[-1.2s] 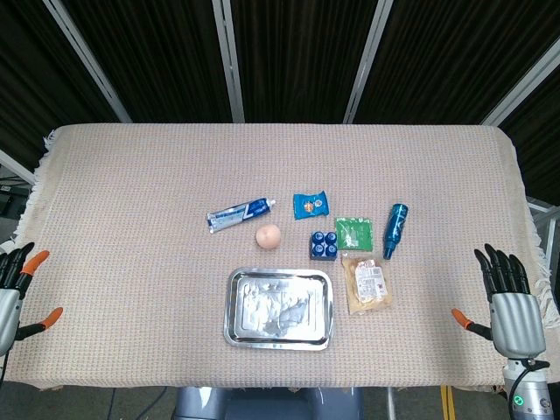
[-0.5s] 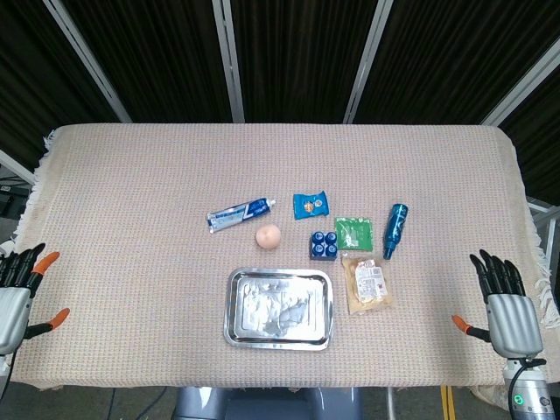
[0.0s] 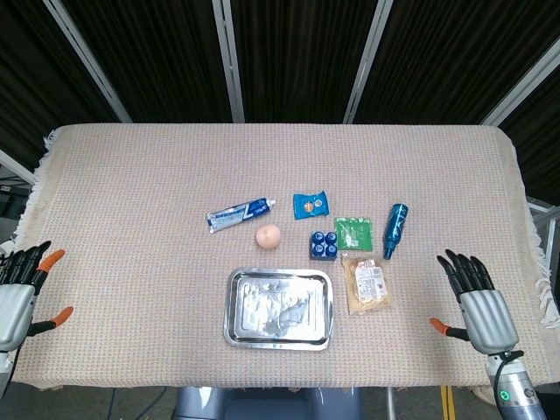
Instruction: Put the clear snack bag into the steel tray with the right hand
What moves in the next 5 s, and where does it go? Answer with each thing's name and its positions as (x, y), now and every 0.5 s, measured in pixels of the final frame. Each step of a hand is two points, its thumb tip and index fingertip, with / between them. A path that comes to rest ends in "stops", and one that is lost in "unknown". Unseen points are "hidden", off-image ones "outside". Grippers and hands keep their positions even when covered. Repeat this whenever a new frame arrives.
clear snack bag: (367, 283) (367, 283) (367, 283) (367, 283) (368, 289) (367, 294) (339, 308) (303, 314) (288, 306) stops
right robot hand: (431, 319)/(438, 256) (388, 324)/(367, 263) (364, 318)/(333, 265) (368, 316)/(335, 267) (369, 315)/(346, 280) (364, 314)/(349, 287) (334, 325)/(321, 299) (300, 331)/(283, 303) (291, 323)/(262, 287) (320, 310)/(290, 263) (385, 295)/(372, 240)

